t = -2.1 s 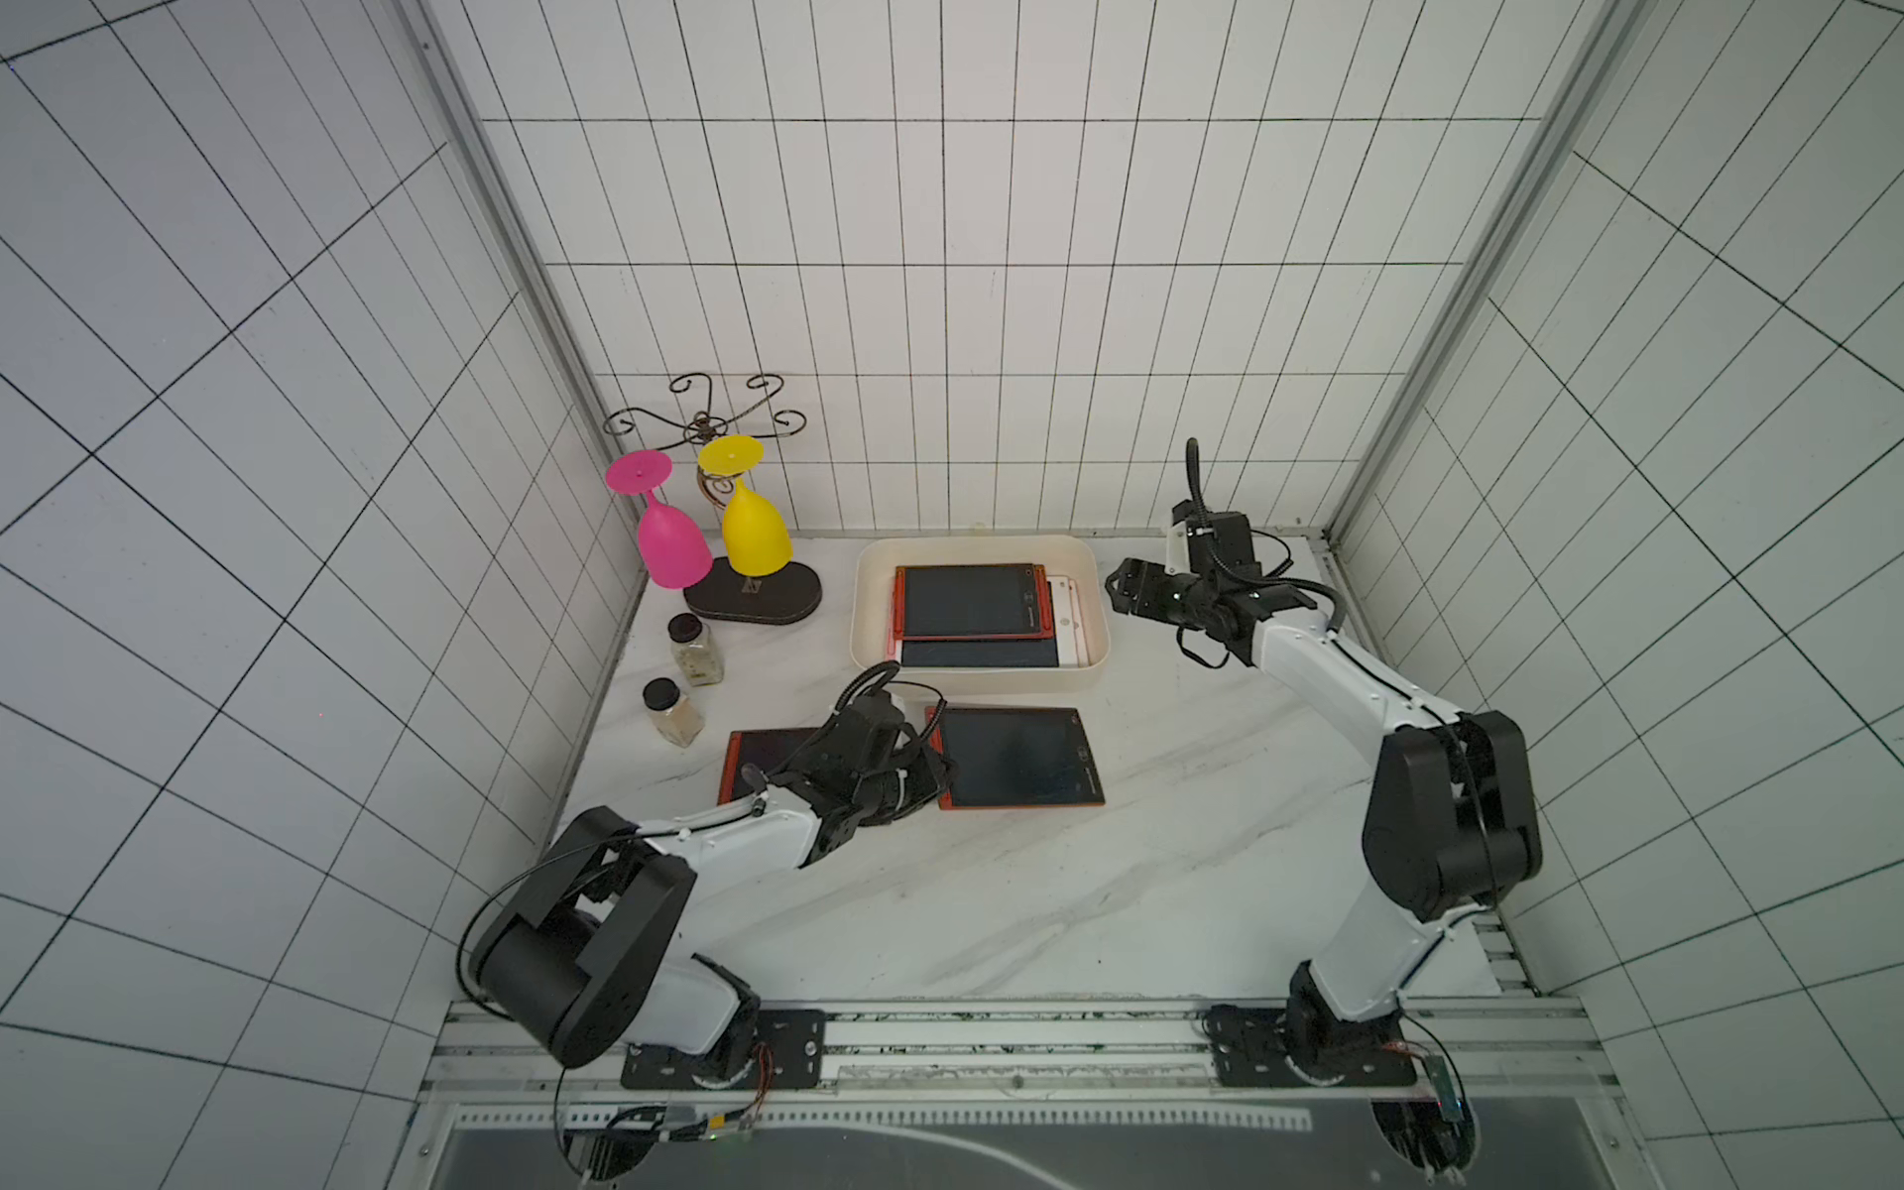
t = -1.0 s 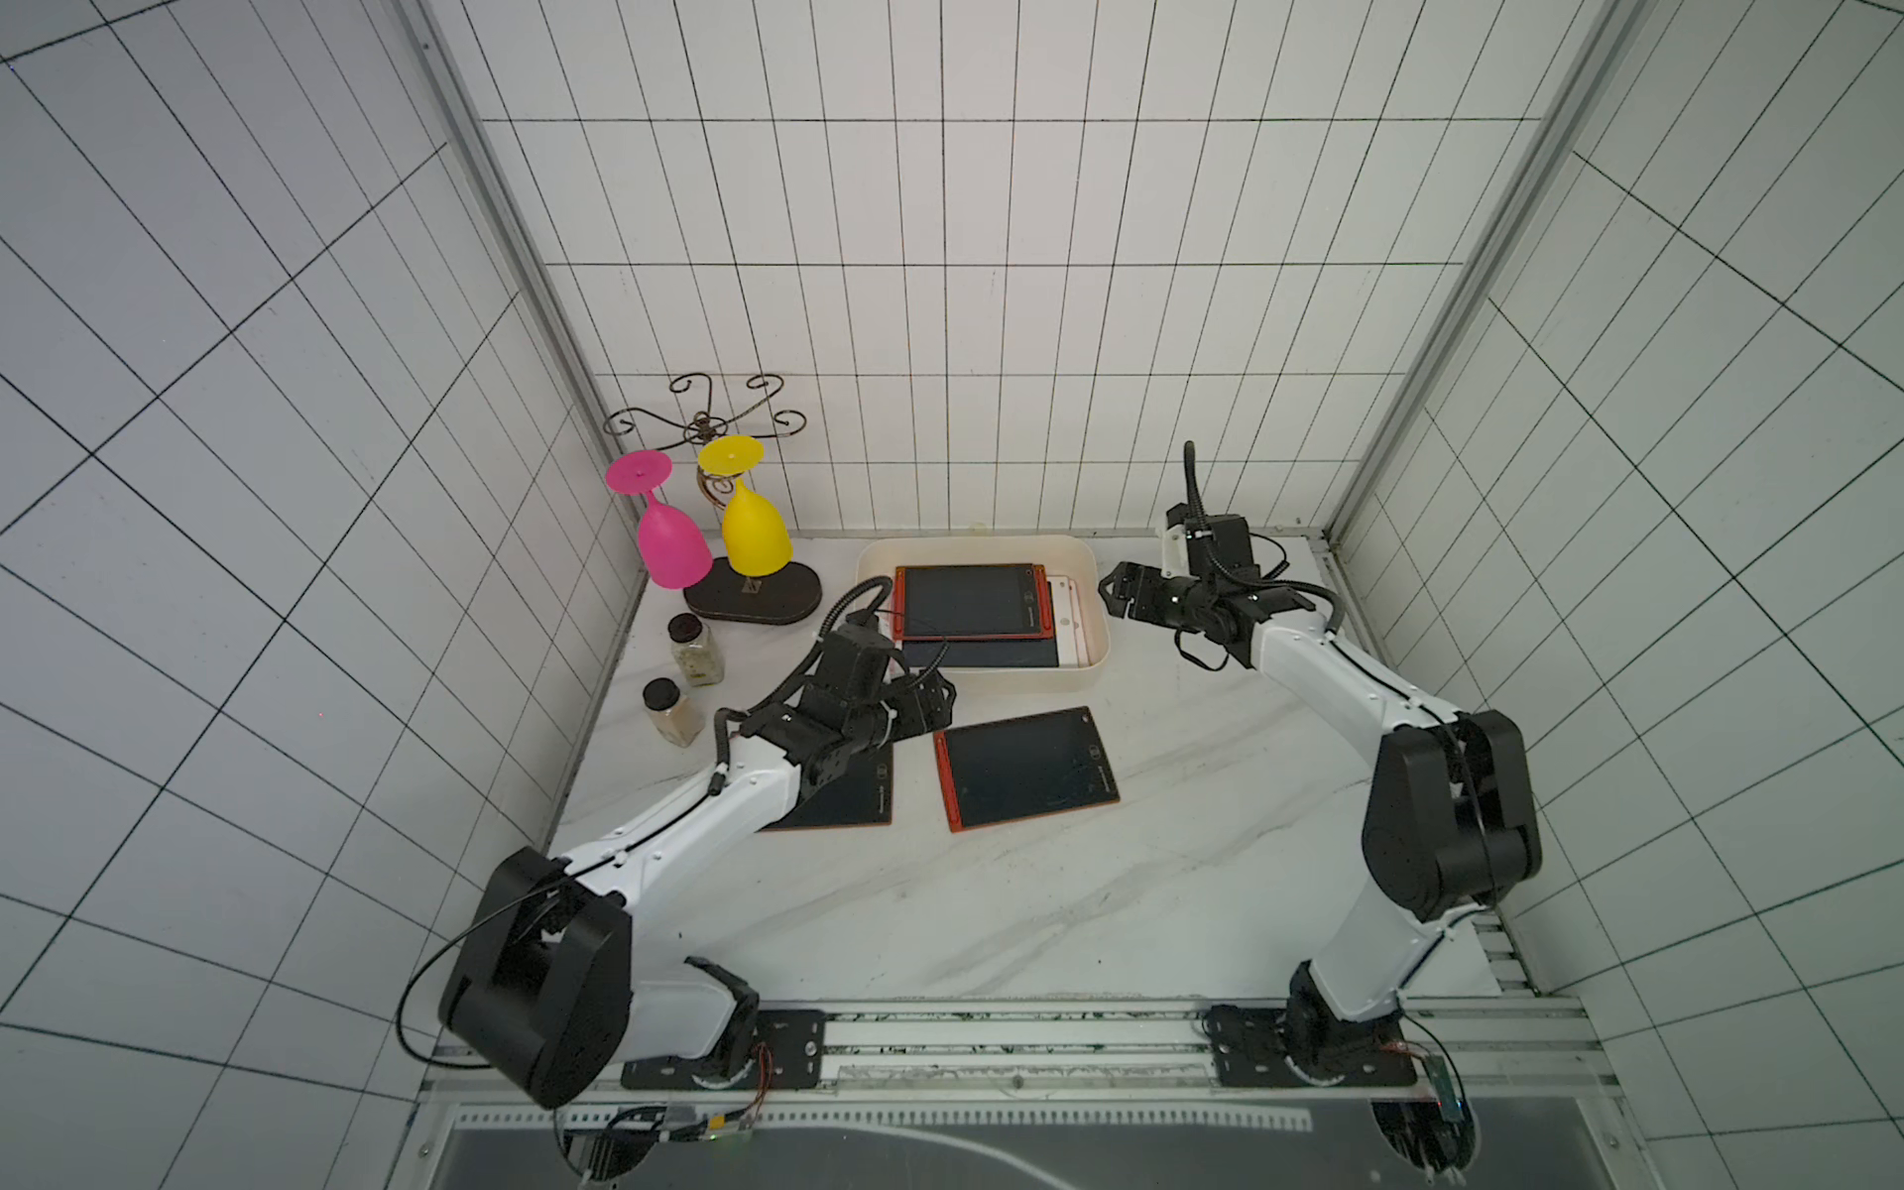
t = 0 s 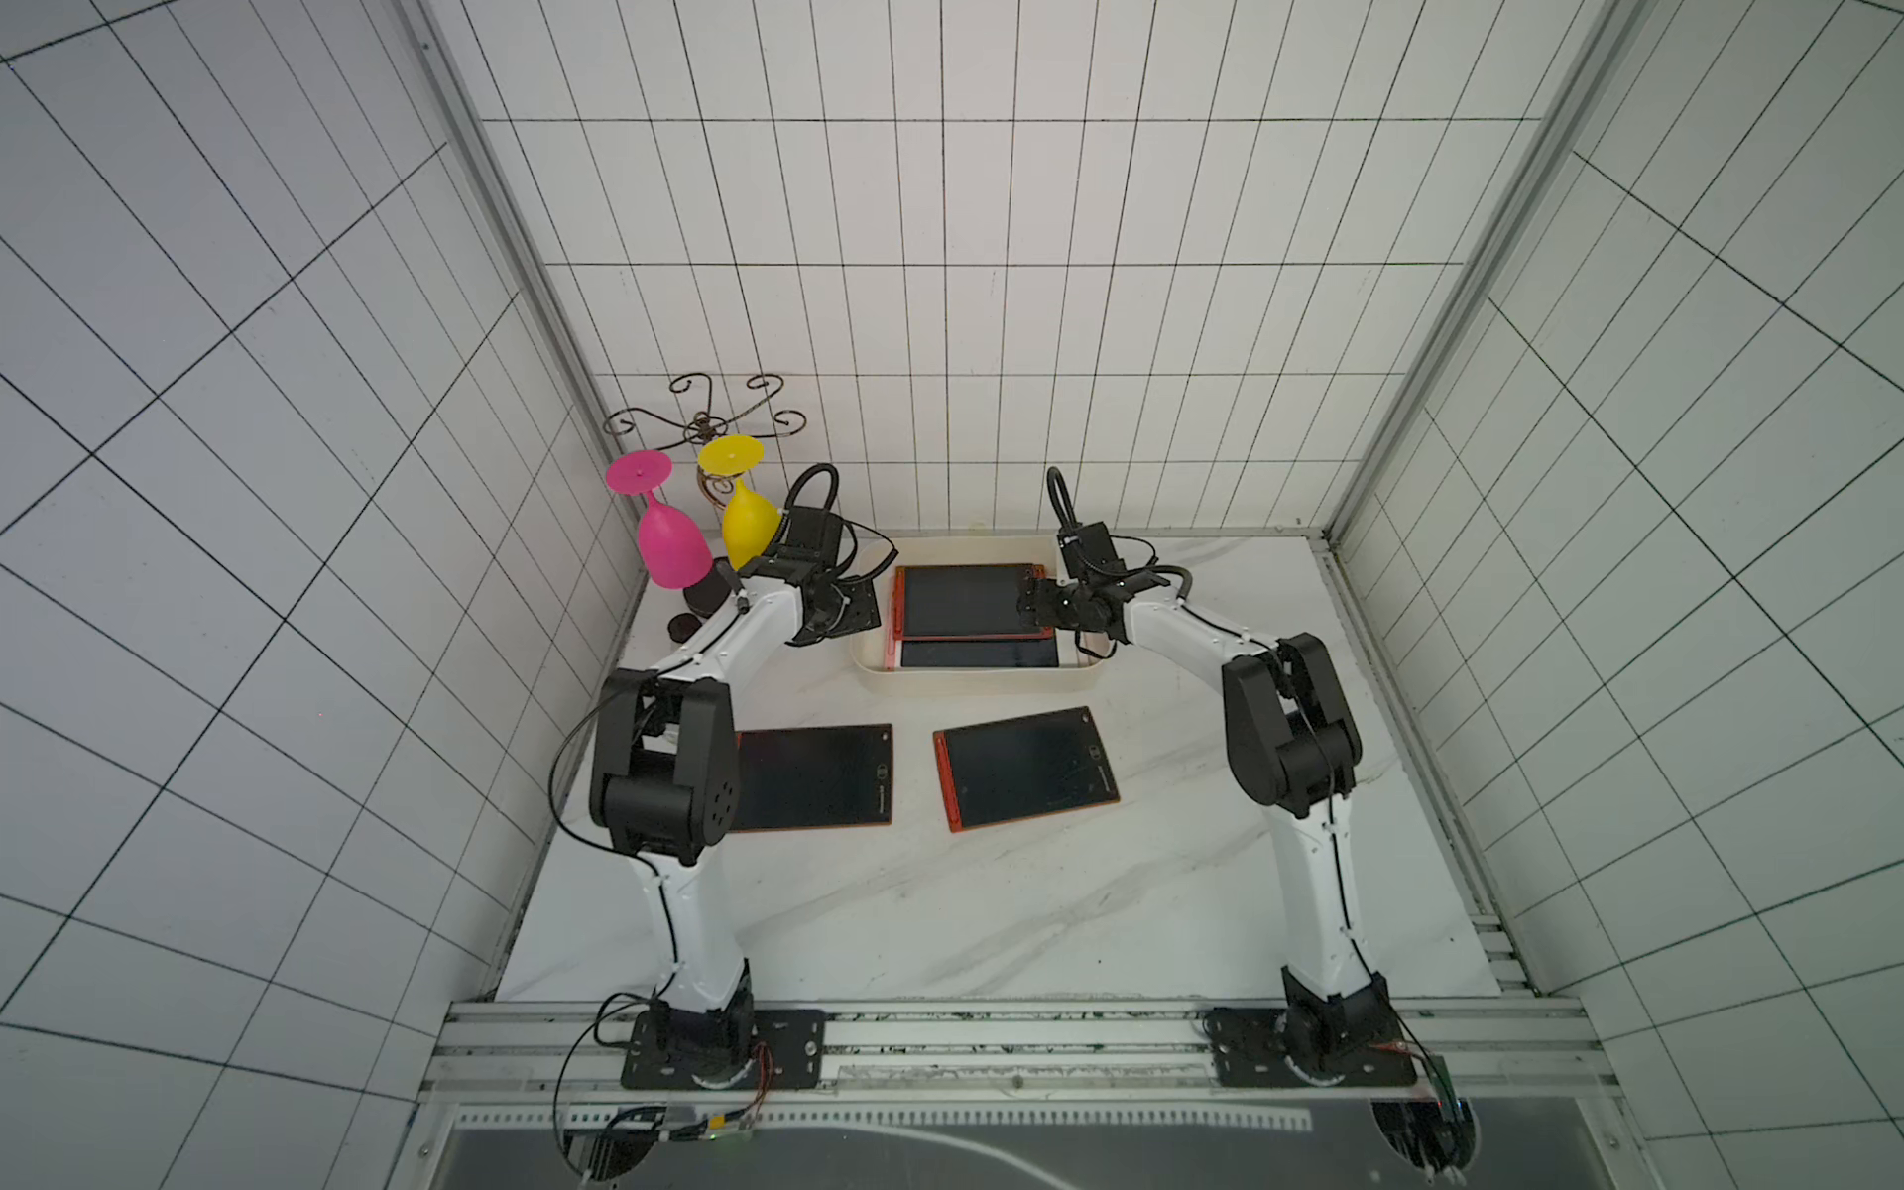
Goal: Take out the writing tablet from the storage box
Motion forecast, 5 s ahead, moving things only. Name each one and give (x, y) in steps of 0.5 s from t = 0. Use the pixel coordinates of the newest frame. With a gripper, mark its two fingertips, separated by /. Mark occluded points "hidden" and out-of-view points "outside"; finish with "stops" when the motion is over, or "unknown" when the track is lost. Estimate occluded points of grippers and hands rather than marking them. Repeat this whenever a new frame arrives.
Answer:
red writing tablet: (970, 601) (970, 601) (969, 601) (962, 601) (952, 604) (943, 607) (937, 607) (937, 607) (940, 610) (934, 607) (931, 597)
right gripper: (1023, 592)/(1029, 619) (1015, 595)/(1024, 622) (1007, 598)/(1019, 625) (1001, 601)/(1013, 627) (989, 604)/(1006, 629) (973, 583)/(998, 608) (974, 552)/(998, 580) (1003, 583)/(1017, 610) (985, 607)/(1006, 631) (979, 598)/(1000, 622) (982, 580)/(1000, 604)

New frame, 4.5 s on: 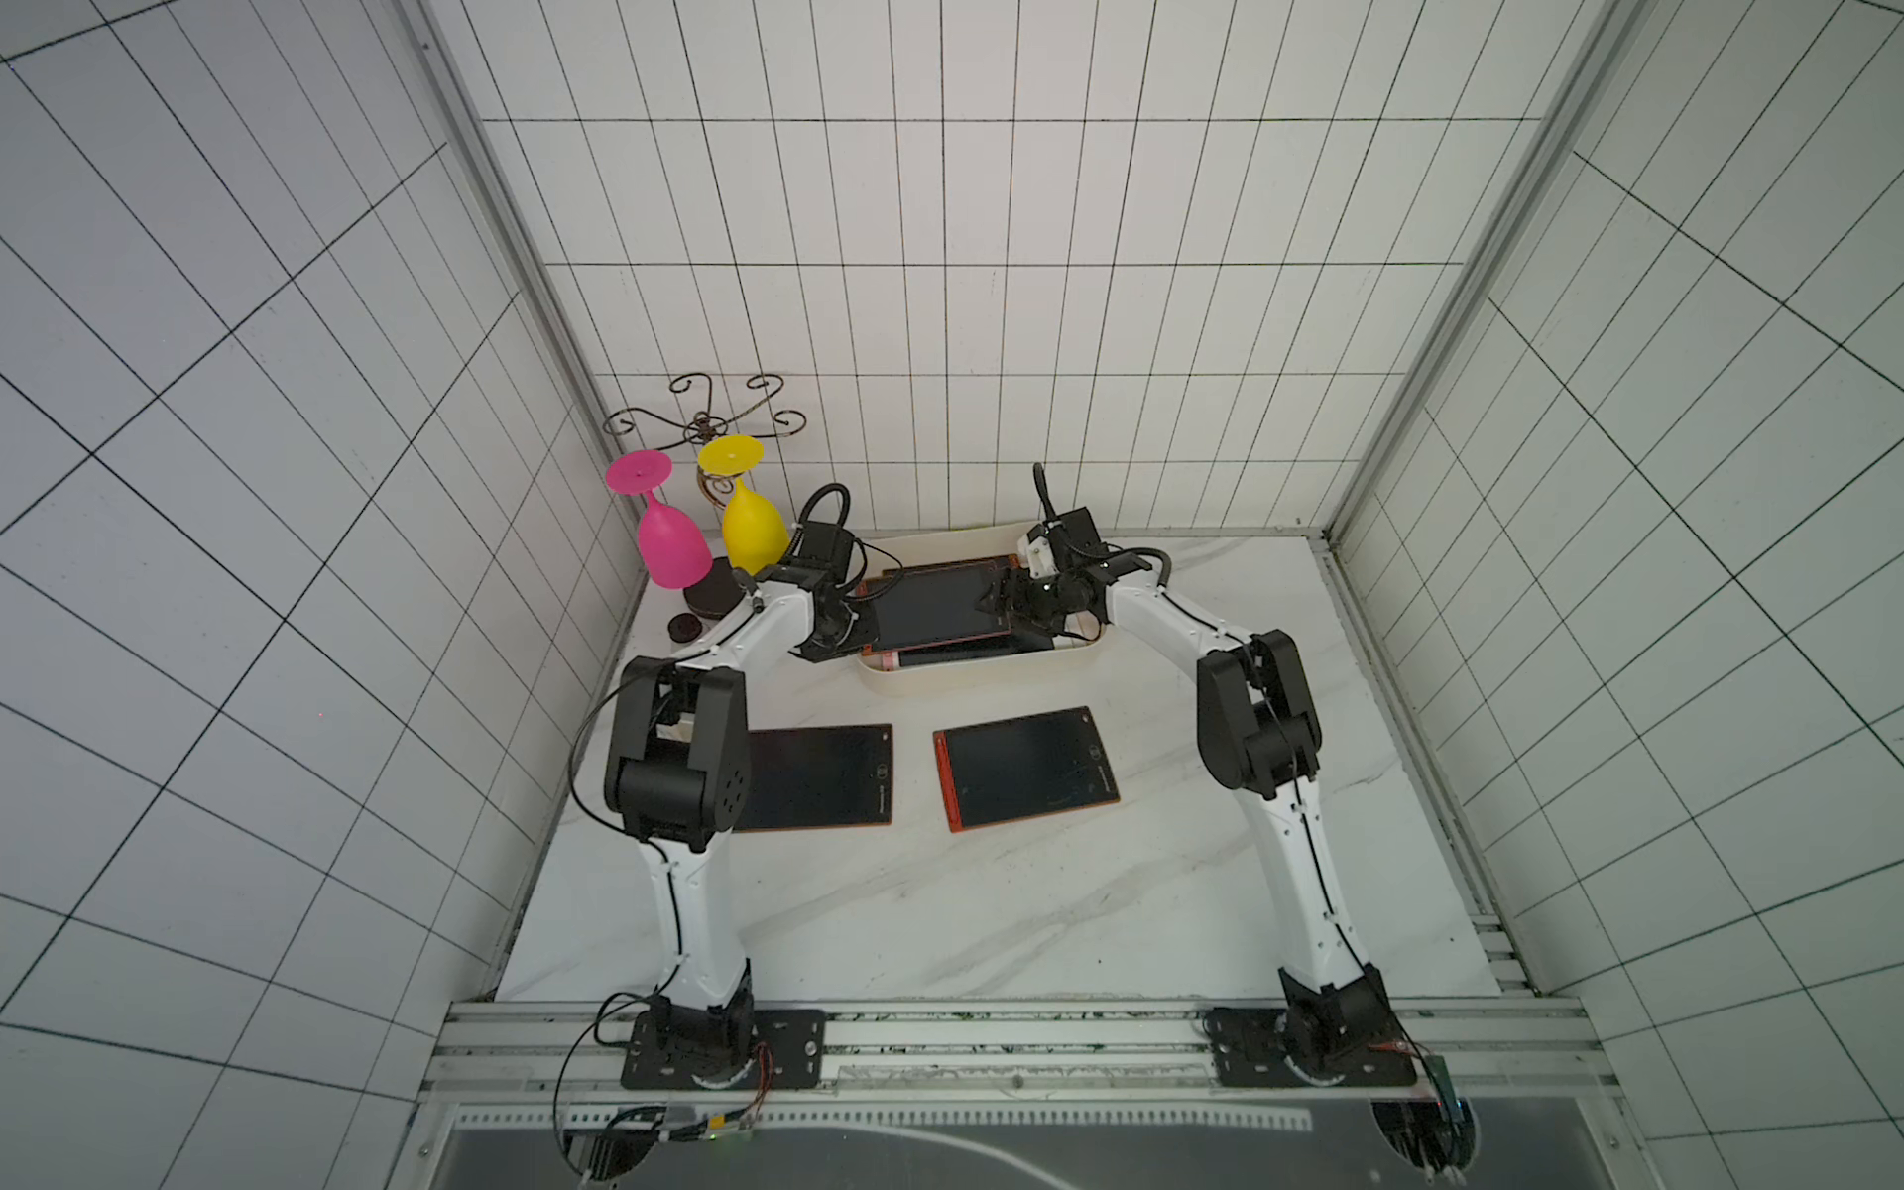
red writing tablet: (934, 607) (931, 597) (929, 589) (939, 588) (952, 587) (978, 579) (995, 559) (968, 626) (916, 724) (876, 794) (850, 849)
left gripper: (875, 610)/(878, 637) (875, 610)/(878, 637) (875, 610)/(878, 637) (875, 609)/(877, 636) (875, 607)/(875, 634) (875, 597)/(875, 624) (862, 559)/(862, 586) (852, 553)/(852, 583) (841, 575)/(839, 605) (839, 604)/(836, 634) (844, 617)/(838, 647)
right gripper: (979, 598)/(1000, 622) (982, 580)/(1000, 604) (986, 565)/(1000, 588) (995, 568)/(1005, 586) (1008, 573)/(1015, 586) (1034, 569)/(1040, 581) (1059, 555)/(1062, 567) (1047, 633)/(1050, 645) (996, 733)/(999, 745) (956, 800)/(959, 812) (928, 853)/(931, 865)

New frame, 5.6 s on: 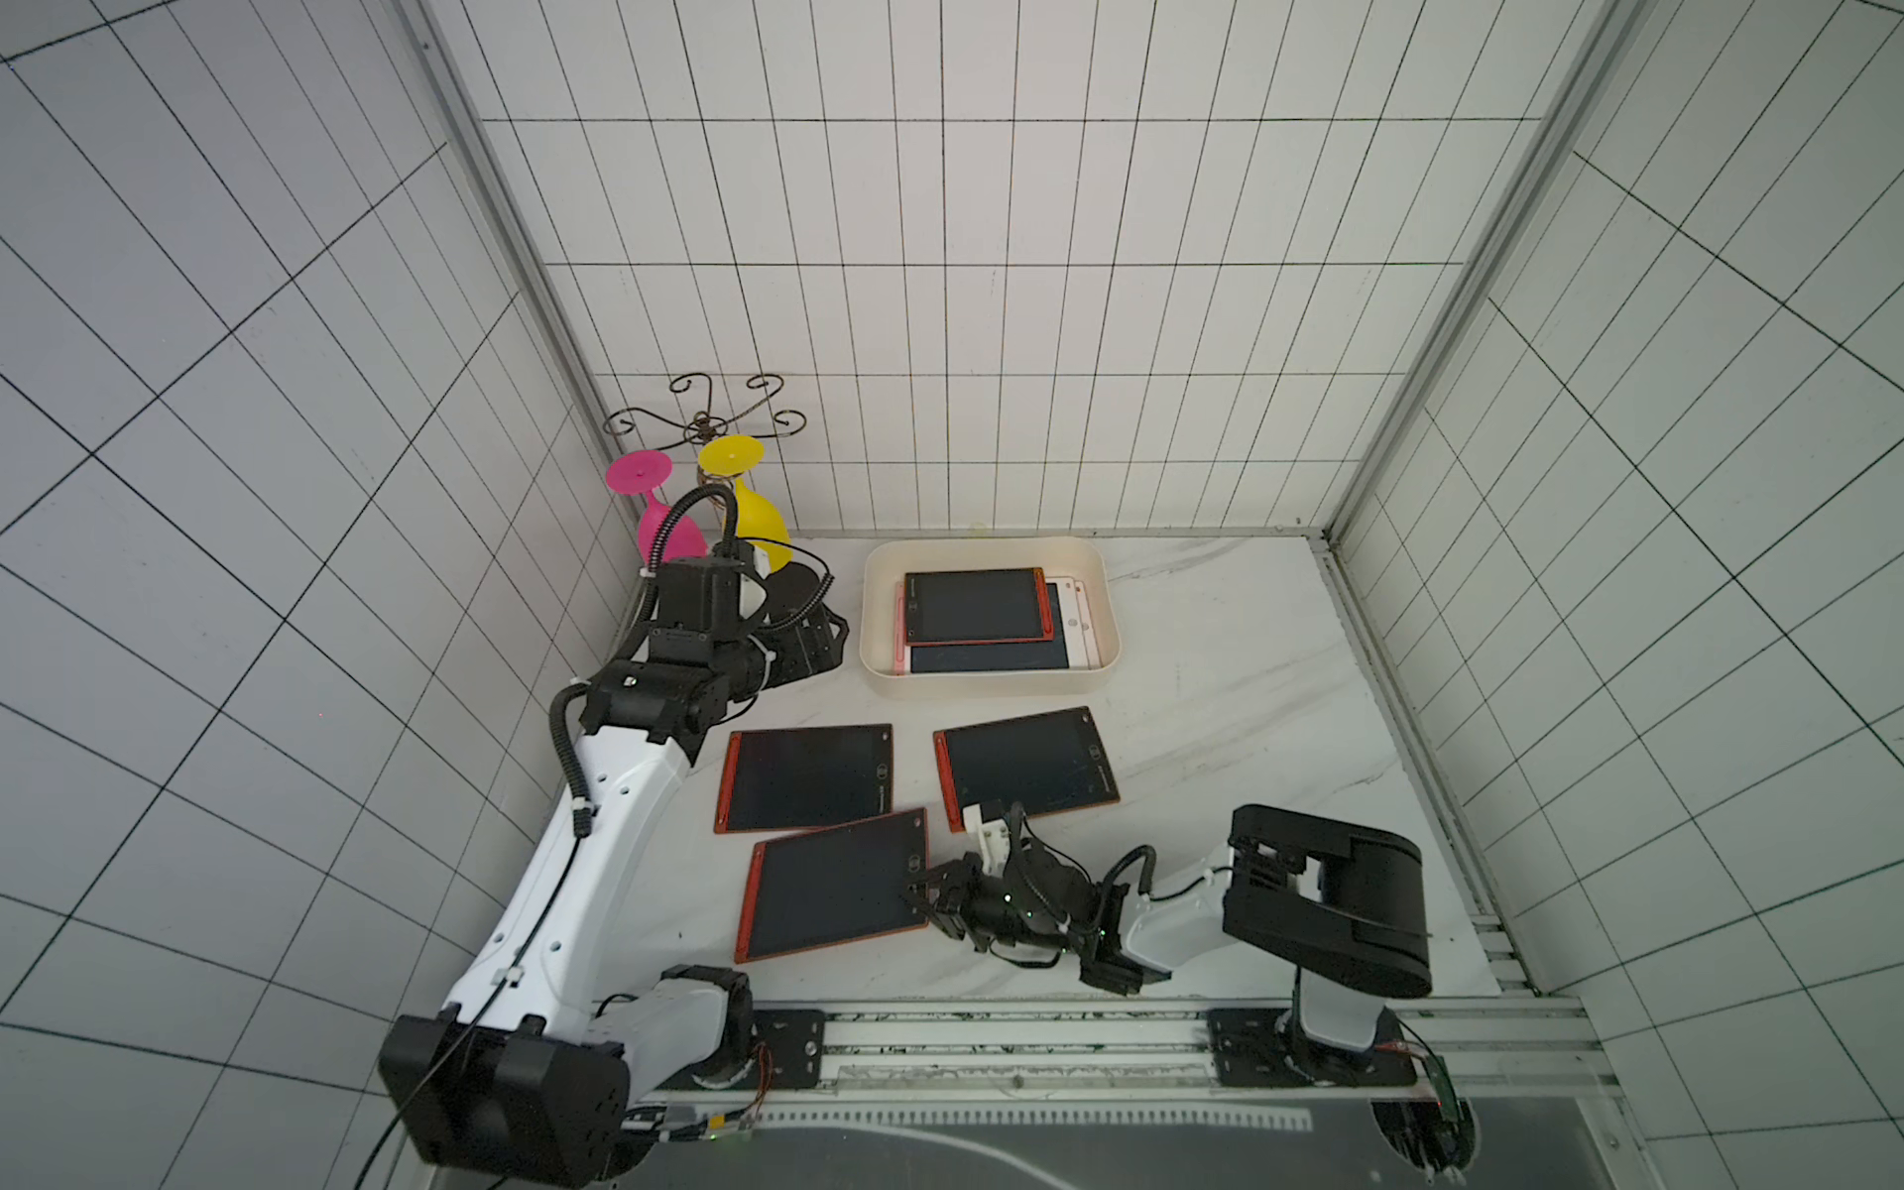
left gripper: (845, 628)/(839, 657) (848, 631)/(842, 661) (846, 633)/(840, 662) (845, 634)/(839, 663) (844, 634)/(838, 663) (842, 634)/(836, 663) (842, 631)/(836, 660) (836, 616)/(833, 646) (839, 571)/(836, 601) (907, 568)/(904, 598) (927, 588)/(922, 615)
right gripper: (913, 881)/(916, 895) (894, 881)/(898, 896) (876, 883)/(889, 903) (851, 882)/(879, 910) (838, 875)/(871, 907) (833, 875)/(866, 907) (851, 863)/(875, 898) (949, 693)/(964, 729) (1086, 571)/(1092, 601) (1092, 568)/(1092, 595) (1097, 583)/(1097, 610)

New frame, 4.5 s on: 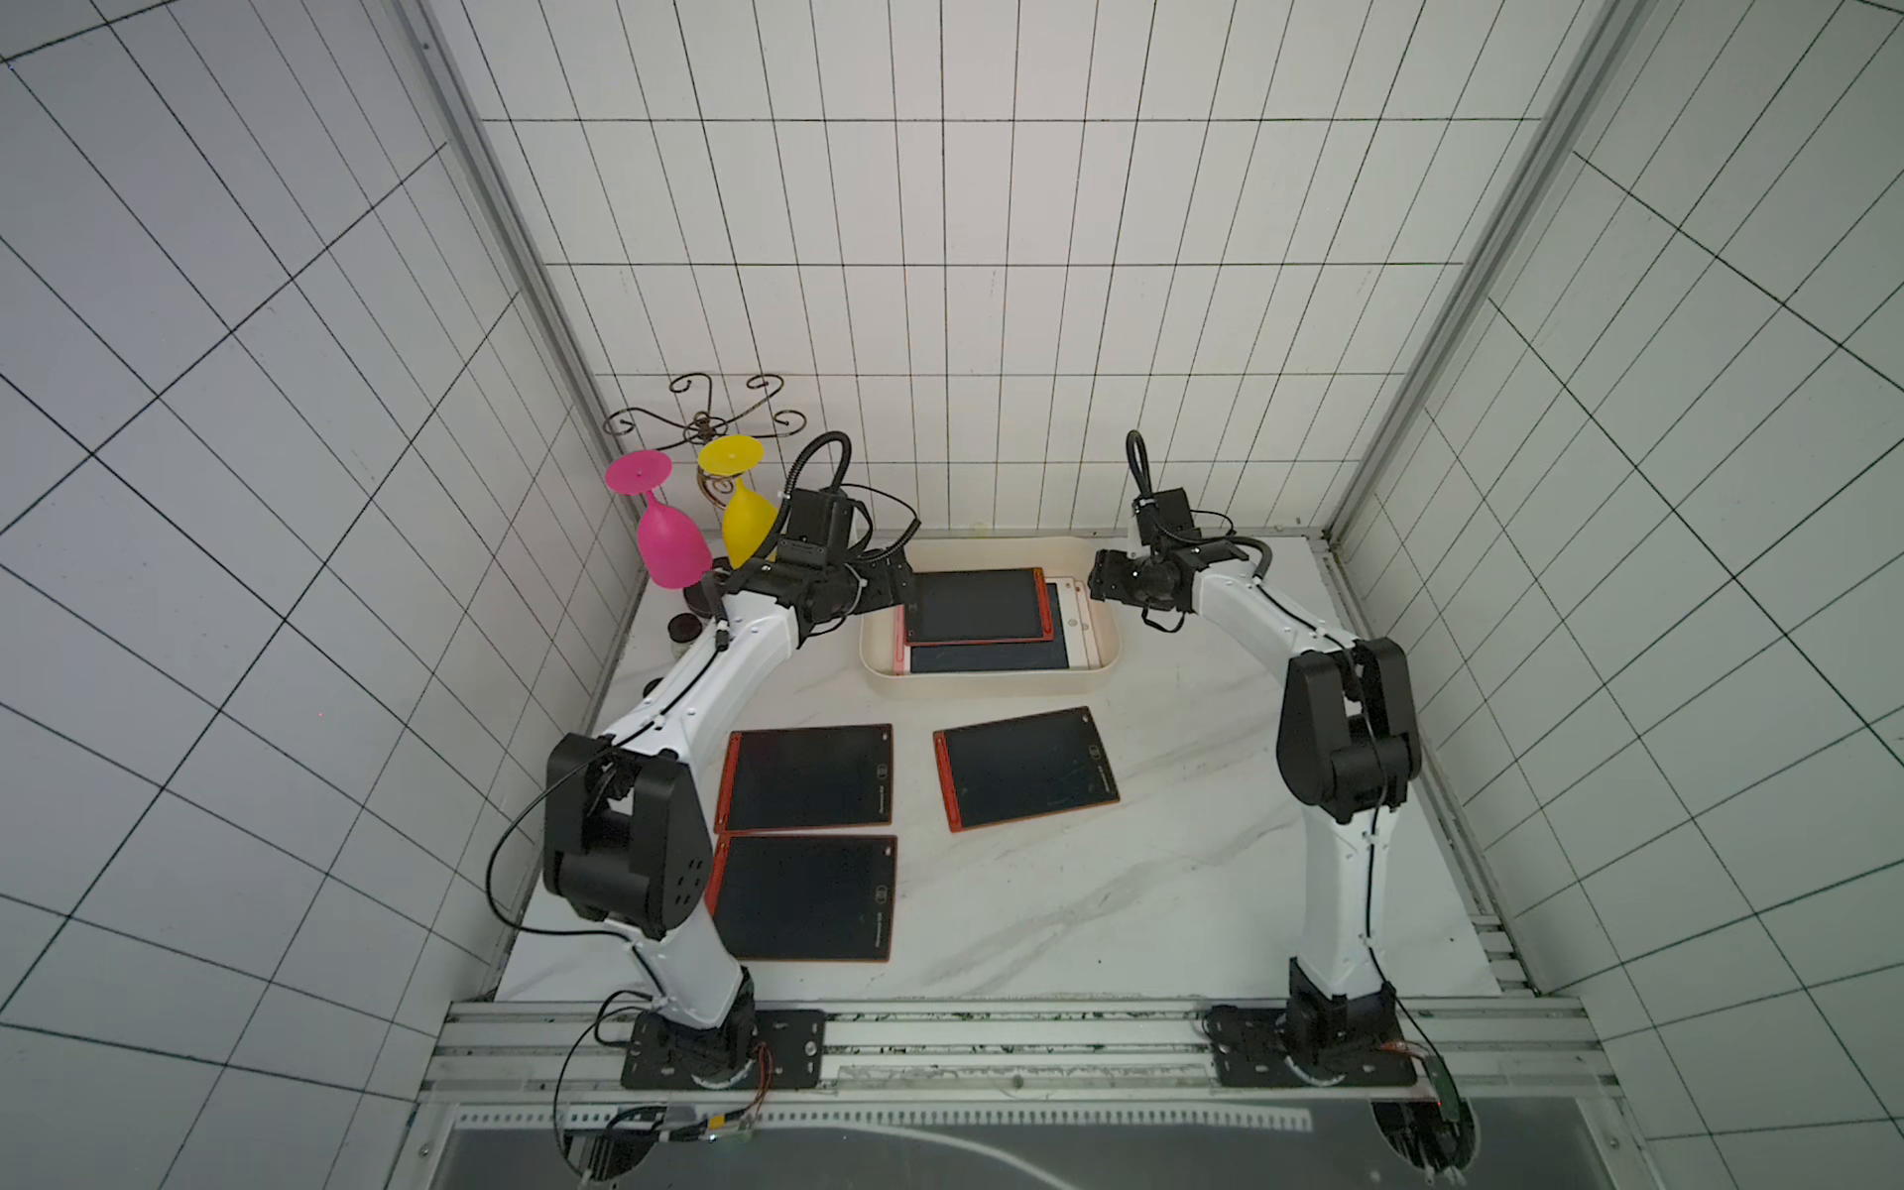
red writing tablet: (979, 604) (979, 604) (982, 604) (987, 604) (988, 604) (1011, 604) (1029, 610) (1035, 613) (1044, 601) stops
left gripper: (907, 568)/(904, 598) (927, 588)/(922, 615) (932, 597)/(924, 622) (934, 603)/(923, 627) (953, 599)/(937, 625) (979, 598)/(952, 625) (1000, 598)/(964, 631) (1000, 595)/(964, 631) (1006, 559)/(976, 598) (1009, 553)/(979, 592) (1000, 568)/(982, 595)

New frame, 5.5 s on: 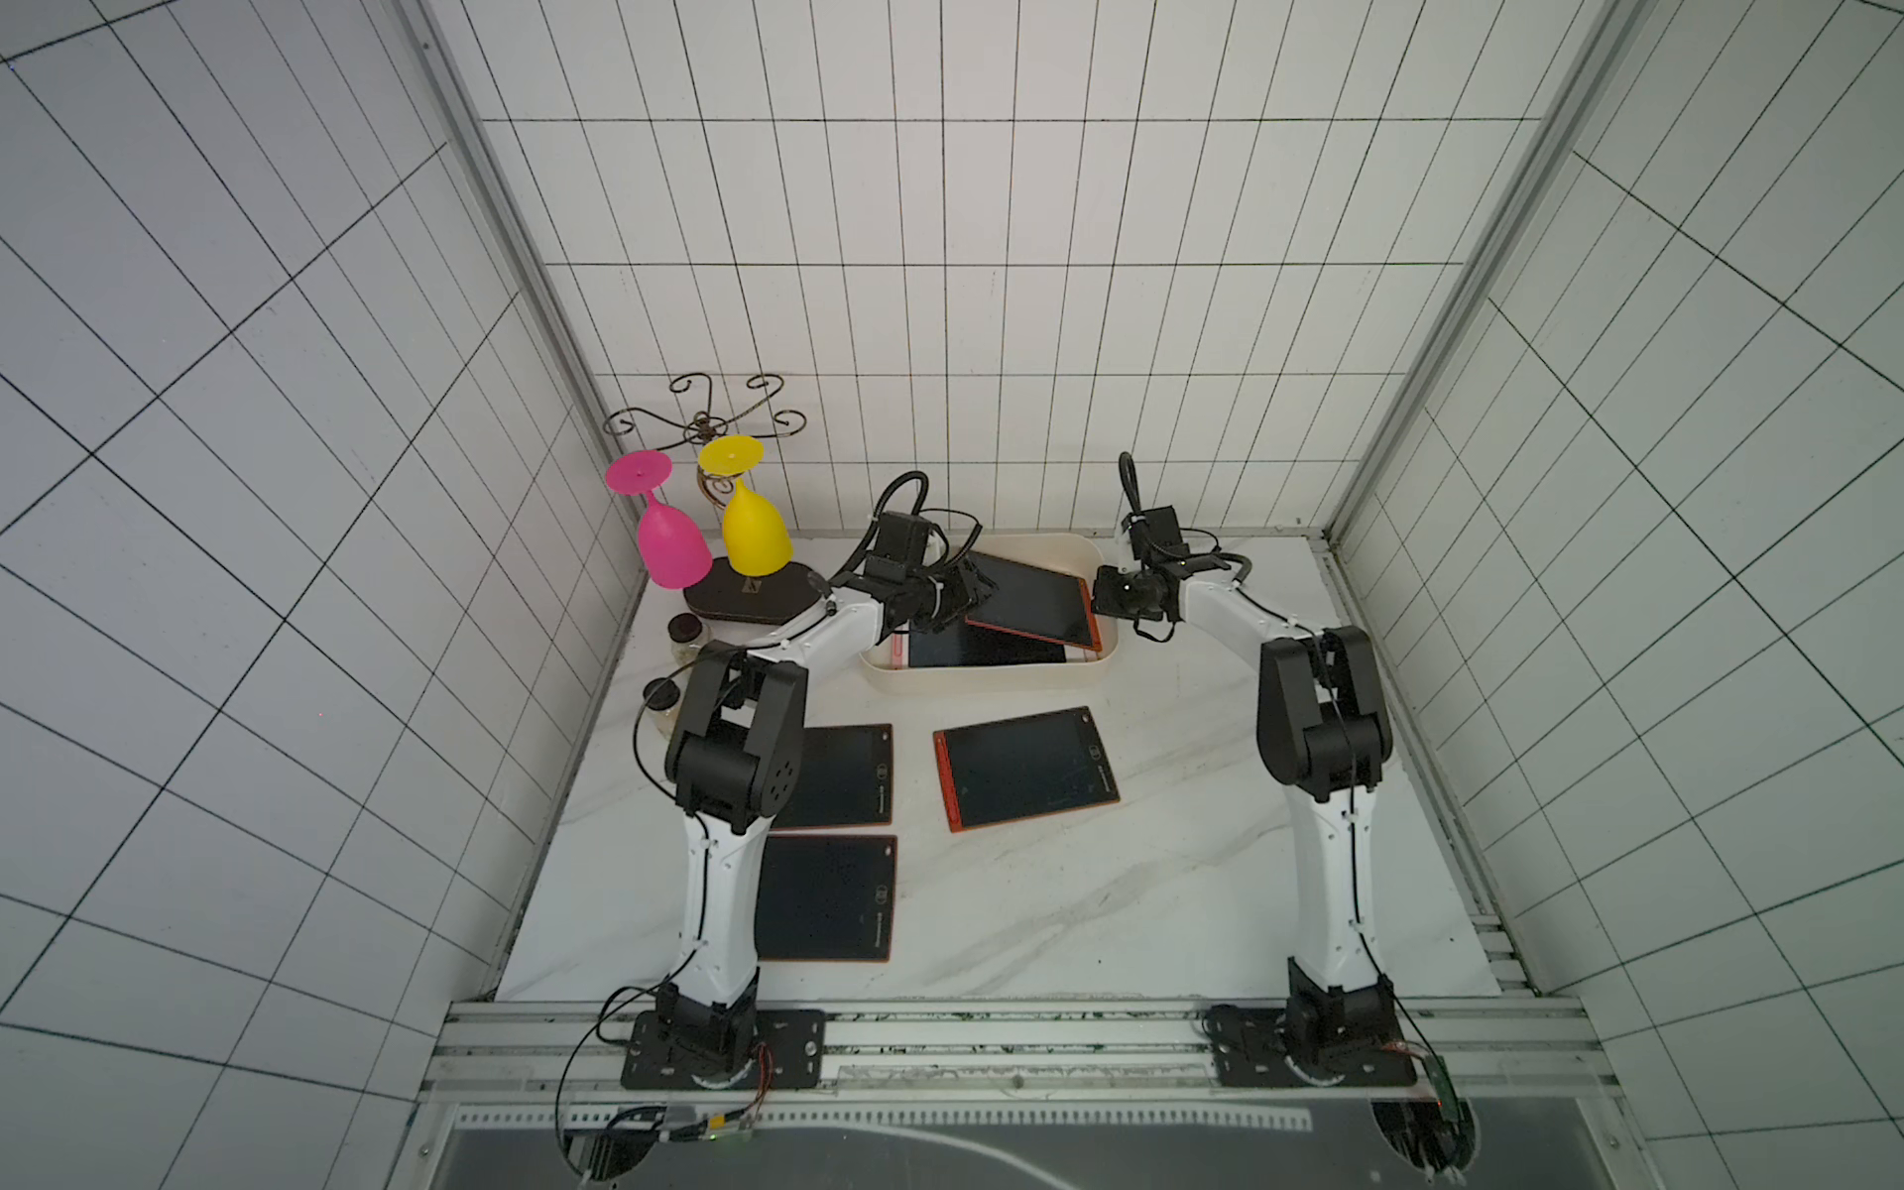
red writing tablet: (1029, 598) (1029, 594) (1019, 578) (999, 553) (986, 548) (972, 573) (975, 680) (993, 773) (1006, 819) (996, 831) (978, 838)
left gripper: (985, 586)/(970, 607) (976, 585)/(967, 600) (974, 567)/(968, 582) (945, 547)/(942, 559) (930, 547)/(925, 559) (905, 576)/(902, 588) (899, 678)/(896, 693) (918, 770)/(913, 783) (927, 814)/(921, 826) (918, 829)/(912, 841) (903, 840)/(897, 852)
right gripper: (1095, 583)/(1095, 610) (1095, 583)/(1095, 610) (1095, 583)/(1092, 610) (1095, 583)/(1092, 610) (1098, 580)/(1094, 607) (1093, 536)/(1097, 563) (1100, 576)/(1106, 603) (1107, 600)/(1115, 629) (1112, 615)/(1123, 645) stops

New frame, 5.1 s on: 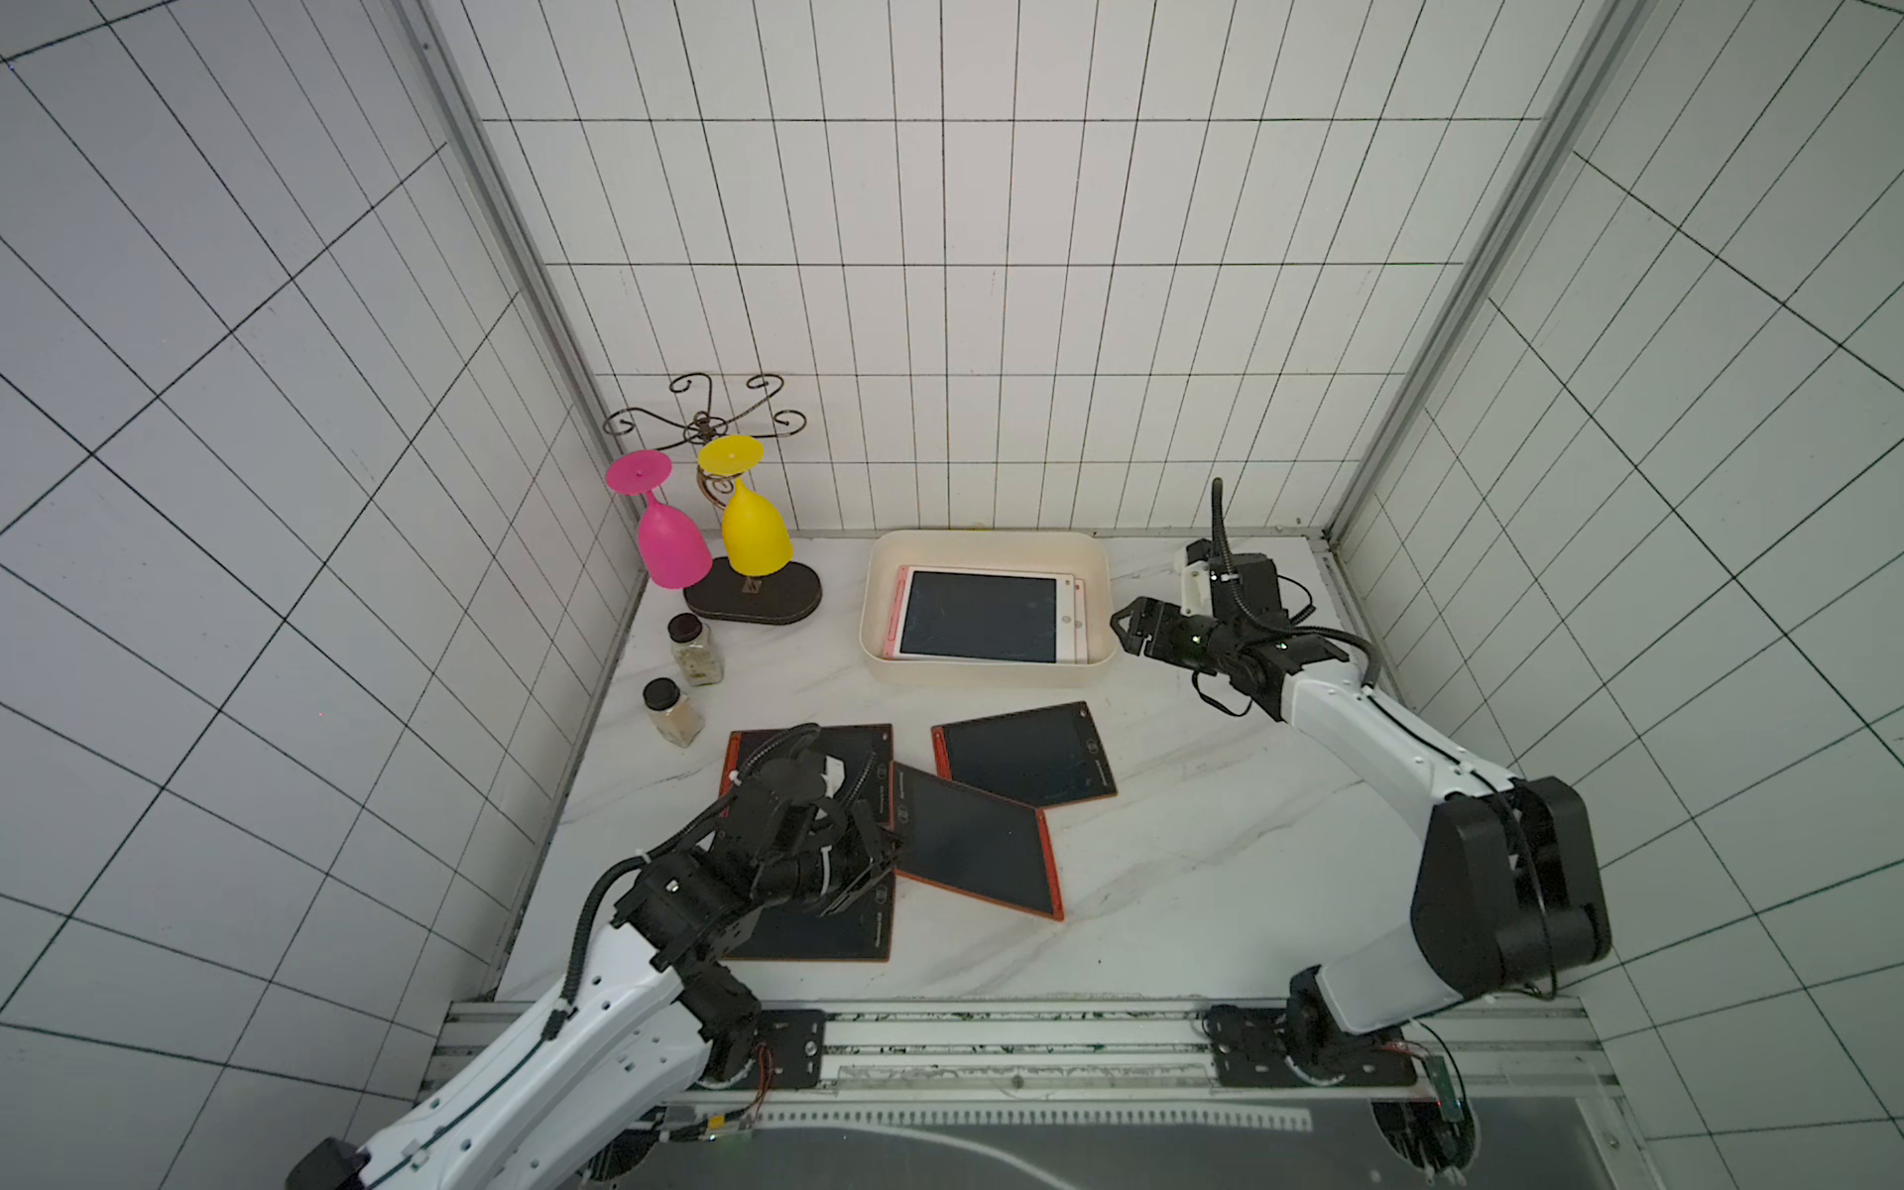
red writing tablet: (976, 839) (967, 830) (970, 830) (996, 843) (1011, 848) (1015, 851) (1017, 856) (1017, 862) stops
left gripper: (901, 842)/(895, 854) (894, 838)/(888, 849) (897, 841)/(891, 853) (919, 850)/(913, 862) (934, 857)/(928, 869) (936, 866)/(930, 879) (934, 876)/(929, 890) (937, 880)/(926, 902) (939, 877)/(927, 908) (948, 817)/(938, 852) (910, 681)/(907, 714)

